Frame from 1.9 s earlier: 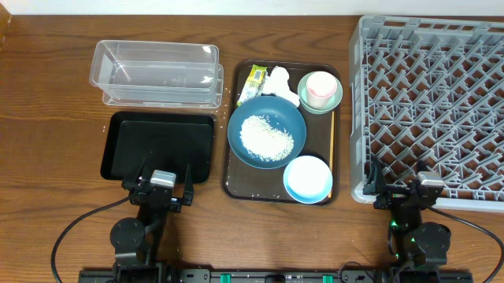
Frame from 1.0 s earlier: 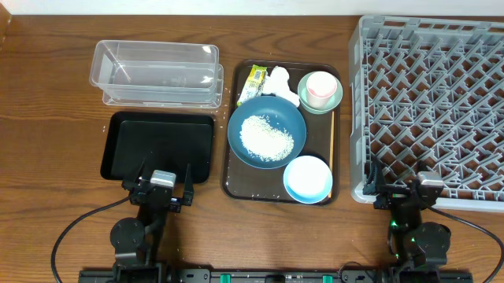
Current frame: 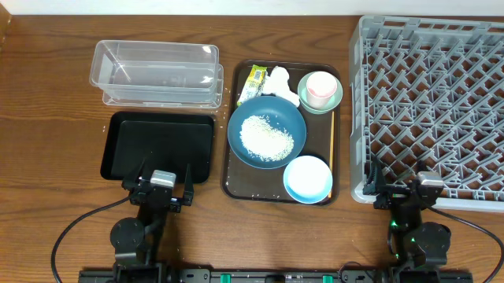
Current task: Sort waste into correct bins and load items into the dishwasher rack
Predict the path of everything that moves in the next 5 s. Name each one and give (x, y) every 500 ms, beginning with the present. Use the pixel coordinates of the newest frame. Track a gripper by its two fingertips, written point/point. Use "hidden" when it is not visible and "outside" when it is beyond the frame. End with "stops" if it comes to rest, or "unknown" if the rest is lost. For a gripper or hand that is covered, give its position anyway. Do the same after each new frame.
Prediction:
left gripper: (144, 160)/(189, 164) (155, 157)/(199, 169) (174, 152)/(217, 178) (214, 131)/(227, 142) (251, 123)/(253, 138) (290, 135)/(302, 151) (302, 124)/(320, 138) (298, 130)/(317, 143) (295, 135)/(313, 147) stops

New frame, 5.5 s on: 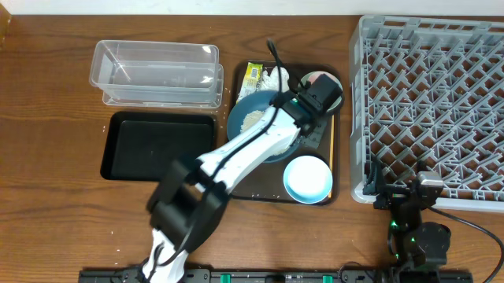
dark blue plate: (265, 127) (266, 127) (266, 127) (266, 127) (265, 126) (265, 117) (237, 115) (210, 117) (201, 124) (194, 128) (185, 126)
pile of white rice: (265, 133) (265, 133) (265, 133) (265, 133) (264, 132) (259, 123) (227, 126) (199, 131) (189, 136) (182, 137) (176, 143)
left gripper: (291, 134)/(310, 145) (291, 133)/(310, 144) (291, 135)/(310, 147) (293, 140)/(307, 150) (294, 140)/(302, 146) (294, 132)/(300, 136) (262, 117)/(268, 121) (226, 107)/(233, 111) (209, 108)/(215, 109) (202, 104)/(209, 103) (190, 102)/(196, 100)

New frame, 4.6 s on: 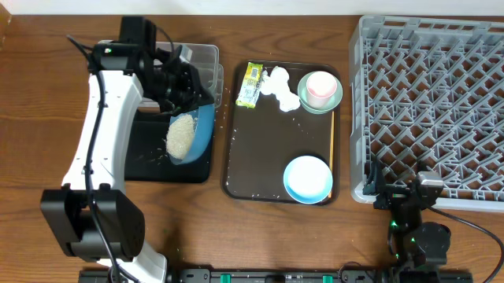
dark blue plate: (192, 128) (183, 126) (174, 124) (166, 127) (158, 131) (153, 131) (156, 131) (174, 126) (208, 116) (239, 121) (256, 126)
pile of white rice: (180, 137) (175, 145) (169, 152) stops
left gripper: (201, 103)/(208, 101) (188, 102)/(194, 99) (174, 101)/(179, 97) (158, 106)/(163, 102) (144, 112)/(149, 107) (137, 112)/(143, 108) (141, 115)/(147, 110) (166, 119)/(171, 115) (211, 126)/(218, 123) (257, 135)/(264, 137) (280, 142)/(287, 148)

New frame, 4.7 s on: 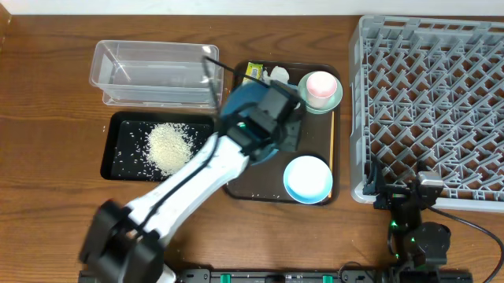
dark blue plate: (252, 123) (259, 128) (263, 132) (264, 132) (263, 133) (263, 134) stops
left gripper: (276, 138)/(282, 142) (283, 145)/(291, 151) (278, 145)/(288, 152) (253, 136)/(267, 139) (239, 131)/(256, 133) (239, 133)/(259, 135) (242, 116)/(265, 119) (259, 69)/(286, 74) (263, 77)/(289, 81) (268, 85)/(287, 88) (271, 89)/(280, 91)

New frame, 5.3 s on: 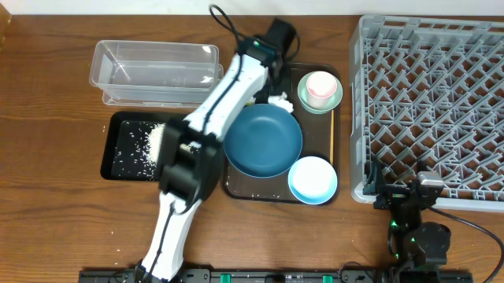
crumpled white napkin: (276, 94) (251, 64) (172, 51) (161, 73) (165, 72) stops
yellow snack wrapper: (248, 84) (248, 84) (248, 84) (248, 84) (248, 84) (248, 84) (249, 84) (248, 88) (204, 55) (184, 56) (169, 65)
left gripper: (269, 88)/(277, 90) (247, 60)/(254, 62) (167, 45)/(175, 48) (154, 55)/(174, 58) (198, 57)/(222, 61) (228, 74)/(252, 77) (241, 83)/(263, 86) (245, 86)/(253, 89) (202, 51)/(209, 53) (146, 55)/(157, 58) (87, 69)/(103, 73)

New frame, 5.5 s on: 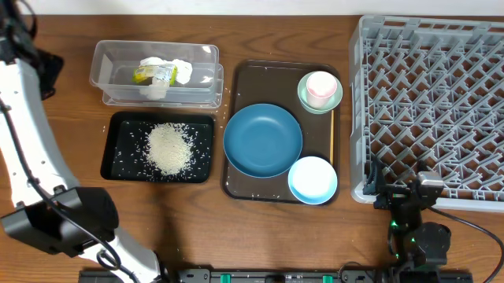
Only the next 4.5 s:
left gripper: (28, 83)/(49, 88) (23, 88)/(42, 93) (17, 93)/(36, 98) stops
right gripper: (375, 159)/(421, 161) (388, 146)/(436, 140) (401, 134)/(451, 119) (305, 105)/(316, 90) (236, 126)/(239, 113) (225, 155)/(236, 143) (228, 165)/(240, 153) (231, 170)/(242, 159) (233, 168)/(240, 161) (233, 163)/(238, 158)

